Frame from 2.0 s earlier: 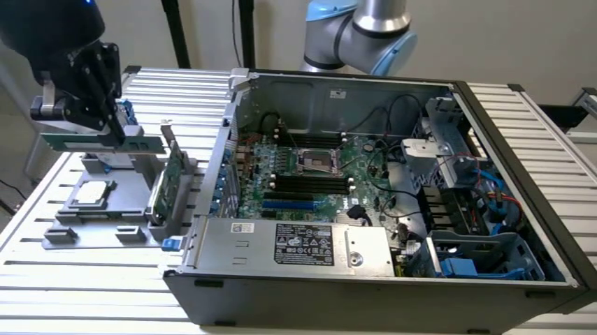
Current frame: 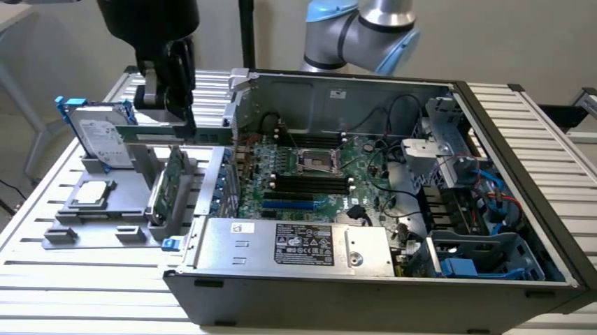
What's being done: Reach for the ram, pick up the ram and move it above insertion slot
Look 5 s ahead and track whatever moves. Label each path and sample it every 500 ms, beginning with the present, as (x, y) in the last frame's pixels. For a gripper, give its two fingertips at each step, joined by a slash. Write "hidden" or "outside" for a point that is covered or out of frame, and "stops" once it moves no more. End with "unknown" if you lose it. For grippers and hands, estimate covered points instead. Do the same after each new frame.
green RAM stick: (174, 135) (195, 134) (214, 132) (232, 130) (245, 126) (257, 121) (270, 117) (282, 113) (292, 108) (300, 104) (307, 99)
gripper: (202, 136)/(202, 137) (222, 135)/(222, 137) (242, 134)/(242, 136) (259, 132)/(259, 134) (273, 128)/(273, 130) (285, 124)/(285, 125) (295, 119)/(295, 121) (304, 114)/(305, 116) (313, 110)/(313, 111) (321, 106)/(322, 107) (326, 100)/(327, 102)

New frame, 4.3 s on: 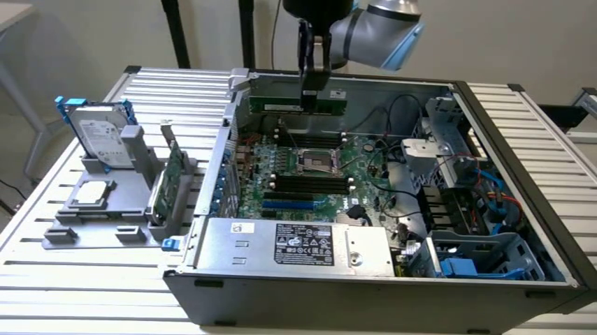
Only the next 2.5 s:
green RAM stick: (298, 106) (304, 101) (309, 97) (311, 96) (314, 94) (316, 93)
gripper: (318, 108)/(319, 109) (325, 103)/(325, 104) (328, 96)/(328, 98) (330, 93)/(330, 94) stops

